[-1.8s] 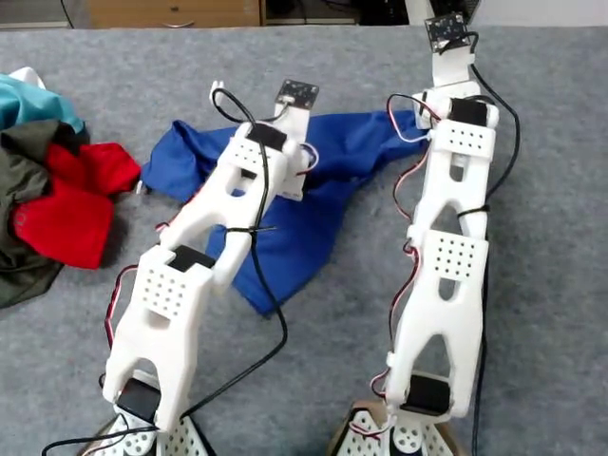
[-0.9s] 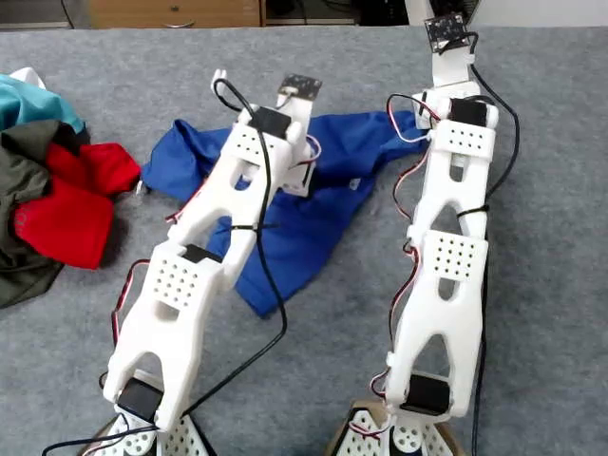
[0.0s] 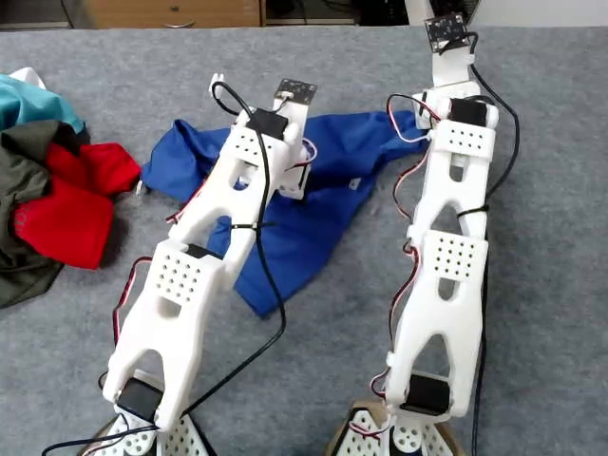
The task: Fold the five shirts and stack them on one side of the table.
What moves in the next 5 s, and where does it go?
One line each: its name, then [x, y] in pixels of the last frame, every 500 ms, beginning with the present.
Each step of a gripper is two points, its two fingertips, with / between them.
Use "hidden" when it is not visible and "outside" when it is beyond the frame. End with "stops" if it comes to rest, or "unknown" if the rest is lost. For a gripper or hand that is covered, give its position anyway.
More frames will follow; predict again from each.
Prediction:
left gripper: [260, 195]/[284, 201] [260, 195]/[284, 201] [266, 196]/[284, 201] [273, 196]/[284, 199] [273, 193]/[286, 197] [270, 191]/[288, 196] [267, 190]/[290, 196] [266, 191]/[289, 197] [267, 197]/[290, 203] [264, 195]/[287, 200] [259, 190]/[282, 196]

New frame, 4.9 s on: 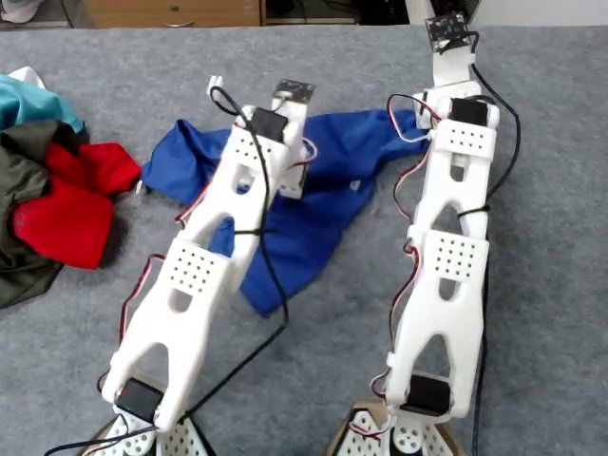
left gripper: [261, 191]/[284, 197] [252, 187]/[276, 192] [248, 187]/[272, 192] [233, 181]/[258, 185] [216, 165]/[241, 168] [232, 181]/[257, 185] [251, 192]/[274, 197] [283, 215]/[305, 224] [295, 223]/[316, 233] [269, 197]/[289, 203] [263, 200]/[284, 205]

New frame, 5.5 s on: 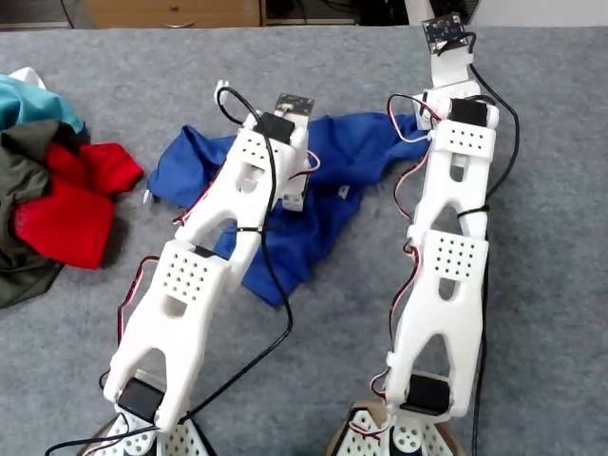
blue t-shirt: [285, 190] [285, 190] [285, 190] [285, 190] [285, 190] [285, 190] [288, 185] [282, 150] [279, 121] [296, 144] [313, 167]
left gripper: [265, 205]/[286, 211] [263, 204]/[284, 210] [257, 194]/[278, 199] [262, 191]/[277, 194] [268, 190]/[275, 192] [271, 191]/[276, 193] [261, 140]/[267, 142] [129, 84]/[133, 83] [1, 48]/[2, 46] [9, 91]/[13, 88] [16, 134]/[23, 131]
right gripper: [427, 130]/[434, 131] [427, 130]/[434, 131] [427, 130]/[434, 131] [427, 130]/[434, 131] [427, 130]/[434, 131] [427, 130]/[434, 131] [444, 117]/[451, 118] outside outside outside outside

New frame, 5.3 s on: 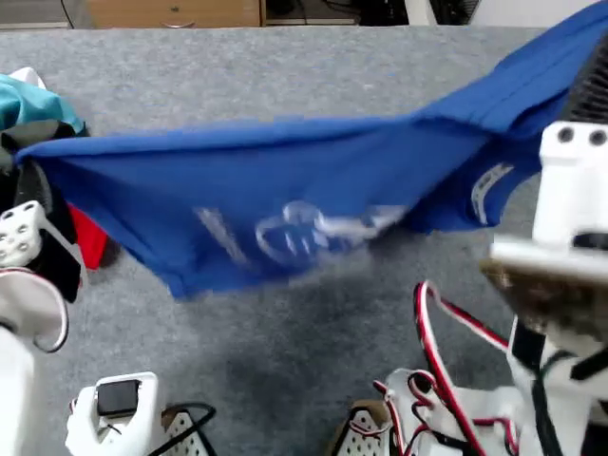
blue t-shirt: [323, 180] [319, 202] [319, 199] [307, 183] [291, 157] [282, 147] [284, 164] [289, 181] [292, 183] [294, 187] [295, 193]
left gripper: [20, 160]/[29, 157] [13, 179]/[17, 175] [0, 188]/[0, 184] [20, 158]/[23, 154] [55, 105]/[61, 101] [94, 78]/[103, 75] [129, 99]/[136, 97] [142, 134]/[148, 133] [150, 149]/[157, 149] [157, 177]/[163, 177] [157, 199]/[164, 199]
right gripper: [606, 24]/[606, 28] [606, 12]/[606, 15] [606, 10]/[606, 14] [554, 6]/[556, 8] [464, 2]/[471, 3] [399, 13]/[407, 13] [385, 51]/[392, 49] [391, 95]/[398, 92] [394, 119]/[401, 116] [400, 133]/[407, 129] [405, 154]/[412, 150]

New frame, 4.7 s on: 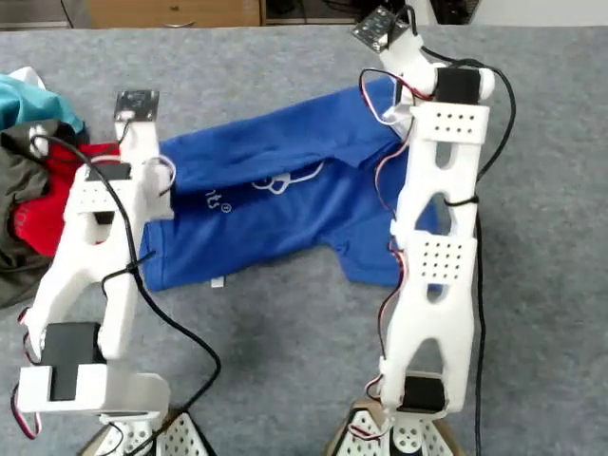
blue t-shirt: [295, 189] [294, 196] [292, 201] [290, 203] stops
left gripper: [159, 192]/[165, 192] [156, 203]/[163, 203] [150, 220]/[157, 220] [151, 231]/[158, 231] [153, 244]/[160, 244] [147, 251]/[154, 251] [154, 250]/[160, 250] [162, 256]/[170, 256] [160, 261]/[170, 262] [153, 256]/[168, 257] [154, 266]/[170, 267]
right gripper: [404, 136]/[410, 132] [406, 166]/[413, 162] [410, 197]/[417, 193] [423, 225]/[430, 221] [420, 246]/[426, 242] [413, 251]/[419, 248] [409, 258]/[416, 254] [413, 263]/[420, 259] stops

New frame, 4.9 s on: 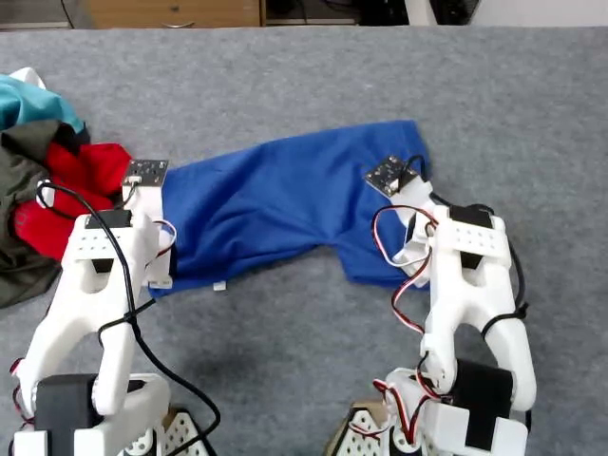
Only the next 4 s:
left gripper: [155, 269]/[170, 270] [150, 254]/[168, 255] [143, 256]/[162, 257] [142, 257]/[165, 257] [142, 257]/[168, 257] [145, 215]/[168, 207] [146, 201]/[167, 188] [147, 199]/[165, 187] [148, 197]/[162, 187]
right gripper: [415, 265]/[422, 261] [415, 265]/[422, 261] [412, 267]/[426, 259] [417, 263]/[433, 253] [422, 258]/[441, 246] [404, 184]/[427, 173] [391, 158]/[415, 150] [391, 155]/[411, 148] [393, 154]/[409, 148]

